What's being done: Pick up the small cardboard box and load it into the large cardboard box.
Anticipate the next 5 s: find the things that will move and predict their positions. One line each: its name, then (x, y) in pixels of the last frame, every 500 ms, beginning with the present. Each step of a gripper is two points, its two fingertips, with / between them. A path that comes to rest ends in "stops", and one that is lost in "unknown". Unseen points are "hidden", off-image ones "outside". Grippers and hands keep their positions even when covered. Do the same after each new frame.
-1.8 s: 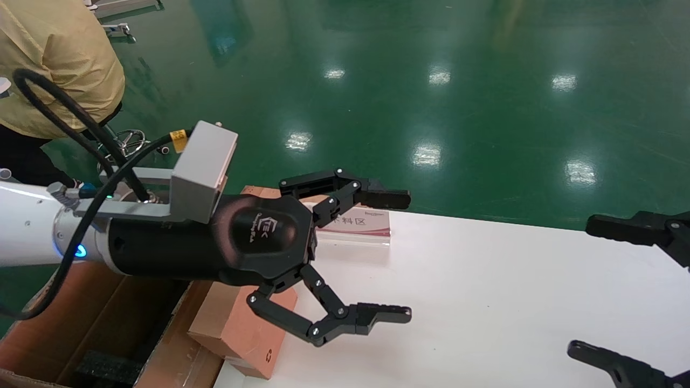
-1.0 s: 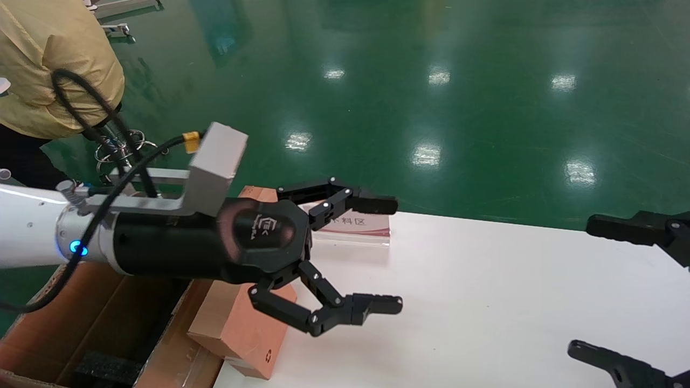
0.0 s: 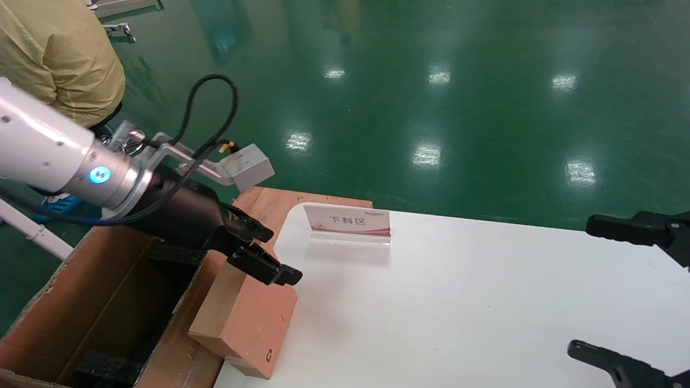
small cardboard box: (246, 306) (246, 306) (246, 306) (246, 306) (246, 306) (245, 306) (245, 306) (243, 310) (232, 202) (157, 99) (121, 136)
robot's left gripper: (304, 283)/(288, 245) (286, 289)/(265, 252) (245, 291)/(220, 257) (248, 290)/(223, 258) (251, 298)/(226, 268) (250, 305)/(227, 275) (251, 302)/(230, 274) (249, 297)/(235, 279) (242, 214)/(236, 206) (183, 86)/(176, 77) (114, 143)/(105, 136)
robot's right gripper: (575, 353)/(588, 223) (575, 353)/(588, 223) (575, 353)/(587, 223) (575, 354)/(587, 223) (575, 353)/(587, 223) (575, 353)/(588, 223) (570, 344)/(581, 227) (556, 316)/(565, 243) (551, 288)/(554, 263) (551, 278)/(552, 272) (551, 278)/(552, 272)

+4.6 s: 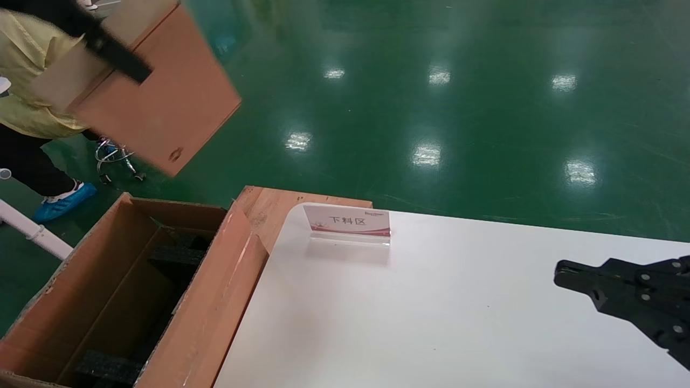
small cardboard box: (139, 80) (116, 151) (93, 222) (75, 272) (66, 293) (52, 301) (51, 280) (53, 280) (54, 291) (55, 295) (62, 293)
robot's left gripper: (165, 86)/(157, 77) (107, 158)/(98, 151) (83, 210)/(75, 205) (84, 254)/(76, 250) (76, 278)/(68, 274) (54, 278)/(46, 274) (56, 266)/(48, 262) (57, 264)/(50, 260) (58, 272)/(51, 268) (58, 277)/(51, 273) (64, 266)/(57, 262)
robot's right gripper: (551, 278)/(552, 272) (551, 279)/(552, 271) (551, 290)/(555, 261) (558, 321)/(568, 239) (571, 346)/(583, 226) (575, 353)/(588, 223) stops

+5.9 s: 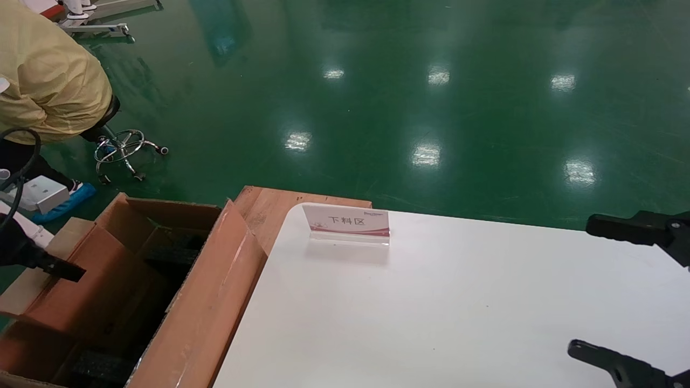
small cardboard box: (86, 288) (86, 288) (131, 316) (149, 328) stops
robot's left gripper: (78, 264)/(72, 260) (80, 266)/(73, 262) (82, 268)/(67, 259) (123, 229)/(98, 208) (190, 159)/(164, 126) (245, 173)/(224, 138) (317, 213)/(304, 172) (378, 258)/(371, 202) (409, 301)/(409, 218) (400, 315)/(403, 215) (400, 315)/(402, 214)

